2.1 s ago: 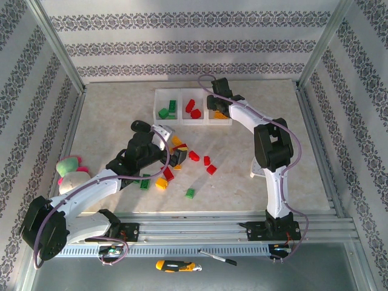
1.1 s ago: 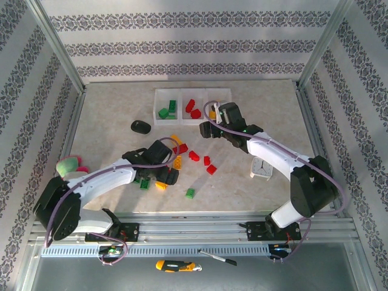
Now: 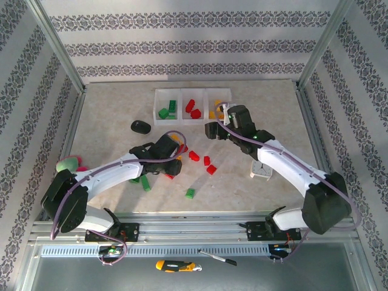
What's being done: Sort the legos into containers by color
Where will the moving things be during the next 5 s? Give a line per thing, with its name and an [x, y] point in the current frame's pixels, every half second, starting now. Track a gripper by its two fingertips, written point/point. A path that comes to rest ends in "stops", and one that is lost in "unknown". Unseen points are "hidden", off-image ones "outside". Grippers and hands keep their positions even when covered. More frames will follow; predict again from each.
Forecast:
small red lego brick: [207, 161] [207, 161] [207, 161] [207, 161] [207, 161] hidden hidden hidden hidden hidden [189, 116]
robot's left gripper: [169, 165]/[177, 168] [204, 125]/[212, 128] [217, 100]/[224, 103] [211, 99]/[225, 107] [203, 91]/[221, 101] [168, 121]/[188, 131] [166, 139]/[182, 155] [167, 143]/[182, 159] [163, 147]/[180, 161] [158, 148]/[176, 159] [152, 150]/[171, 157]
robot's right gripper: [209, 126]/[227, 123] [224, 124]/[243, 124] [230, 127]/[249, 127] [231, 130]/[249, 131] [218, 146]/[236, 144] [207, 162]/[224, 161] [201, 160]/[211, 161] [205, 160]/[209, 160] [197, 120]/[201, 120] [189, 106]/[195, 106] [193, 115]/[207, 112]

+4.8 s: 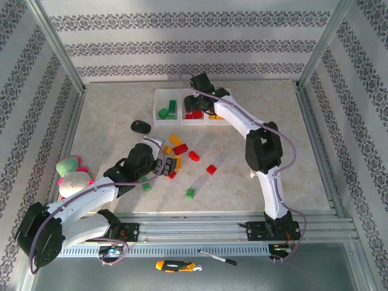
small green lego brick: [190, 193] [190, 193] [190, 193] hidden hidden hidden hidden [172, 113] stops
long green lego brick: [145, 182] [145, 182] [145, 182] [145, 182] [145, 182] [145, 182] [145, 182] [145, 182] [145, 182] [145, 183] [148, 175]
robot's left gripper: [154, 151]/[173, 159] [144, 153]/[164, 156] [137, 153]/[158, 152] [137, 154]/[157, 153] [138, 154]/[158, 153] [139, 151]/[159, 154] [134, 153]/[155, 152] [127, 165]/[148, 158] [130, 179]/[150, 172] [139, 186]/[151, 182] [144, 183]/[149, 181]
robot's right gripper: [189, 105]/[200, 104] [193, 149]/[207, 140] [192, 190]/[201, 175] [191, 197]/[195, 190] [192, 185]/[195, 181] [175, 131]/[179, 127] [166, 108]/[170, 105] [168, 112]/[180, 104] [185, 136]/[199, 125] [188, 142]/[202, 130] [188, 141]/[202, 129]

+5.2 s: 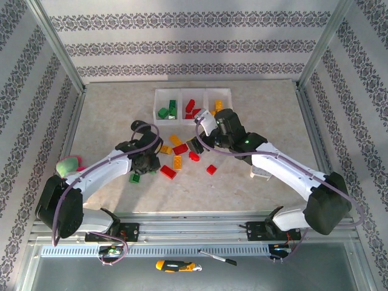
long green lego brick: [150, 167] [168, 123] hidden hidden [166, 103] stops
green square lego brick: [135, 178] [135, 178] [135, 178] [135, 178] [135, 178] [135, 178] [135, 178] [135, 178] [136, 178] hidden [170, 105]
robot's left gripper: [149, 168]/[153, 167] [165, 124]/[170, 124] [170, 100]/[174, 100] [164, 101]/[178, 100] [147, 108]/[167, 107] [125, 155]/[145, 148] [125, 176]/[139, 163] [131, 182]/[138, 172] [135, 173]/[140, 167] [155, 120]/[160, 115] [160, 104]/[170, 98]
robot's right gripper: [189, 140]/[202, 128] [189, 139]/[203, 126] [192, 140]/[207, 127] [194, 141]/[210, 128] [188, 147]/[202, 134] [179, 151]/[191, 137] [175, 152]/[188, 138] [175, 152]/[188, 138] [176, 152]/[188, 138] [179, 151]/[192, 137] [184, 147]/[198, 134]

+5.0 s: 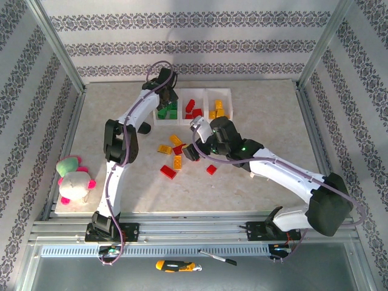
red rounded lego brick: [194, 156] [194, 156] [194, 156] [194, 156] hidden hidden hidden hidden hidden [192, 102] [192, 102]
robot's left gripper: [160, 104]/[170, 98] [153, 110]/[171, 101] [140, 132]/[159, 122] [138, 146]/[157, 136] [139, 146]/[158, 137] [143, 148]/[162, 139] [144, 150]/[162, 140] [142, 150]/[162, 142] [150, 148]/[170, 143] [157, 155]/[169, 147] [162, 153]/[167, 149]
robot's right gripper: [184, 147]/[198, 134] [194, 143]/[210, 134] [190, 153]/[202, 147] [189, 157]/[196, 153] [191, 154]/[195, 152] [194, 130]/[197, 128] [185, 104]/[189, 103] [186, 107]/[197, 103] [193, 129]/[208, 124] [197, 136]/[212, 131] [198, 135]/[213, 130]

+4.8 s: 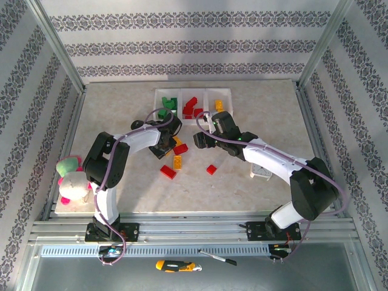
yellow rectangular lego brick: [165, 149] [169, 145] hidden hidden hidden [222, 102] stops
robot's left gripper: [161, 154]/[168, 148] [167, 147]/[172, 143] [199, 112]/[204, 110] [214, 100]/[220, 99] [213, 95]/[224, 96] [203, 92]/[223, 95] [170, 123]/[191, 127] [164, 144]/[181, 159] [169, 154]/[182, 172] [170, 157]/[182, 175] [171, 157]/[183, 176]
robot's right gripper: [197, 137]/[212, 132] [205, 134]/[221, 129] [221, 135]/[238, 131] [226, 139]/[243, 135] [227, 138]/[245, 135] [222, 141]/[239, 137] [207, 159]/[222, 153] [198, 168]/[212, 161] [203, 172]/[213, 165] [208, 173]/[214, 169] [205, 156]/[210, 154]

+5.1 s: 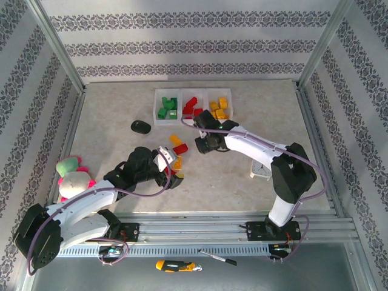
long red lego brick: [168, 172] [168, 172] [168, 172] [168, 172] [168, 172] [168, 172] [168, 172] [168, 173] [183, 136] [194, 111] [193, 112]
robot's left gripper: [170, 157]/[183, 175] [166, 154]/[181, 170] [155, 148]/[175, 154] [144, 147]/[166, 143] [141, 156]/[162, 148] [150, 168]/[164, 158] [158, 174]/[168, 167] [161, 171]/[165, 168] [177, 128]/[182, 125] [185, 102]/[191, 100] [173, 101]/[193, 95]
robot's right gripper: [202, 147]/[207, 145] [192, 107]/[196, 106] [182, 94]/[196, 90] [181, 105]/[199, 99] [190, 145]/[207, 136] [196, 153]/[213, 145] [197, 156]/[215, 148] [199, 155]/[217, 147] [204, 151]/[222, 144] [209, 148]/[228, 143] [206, 154]/[224, 149]

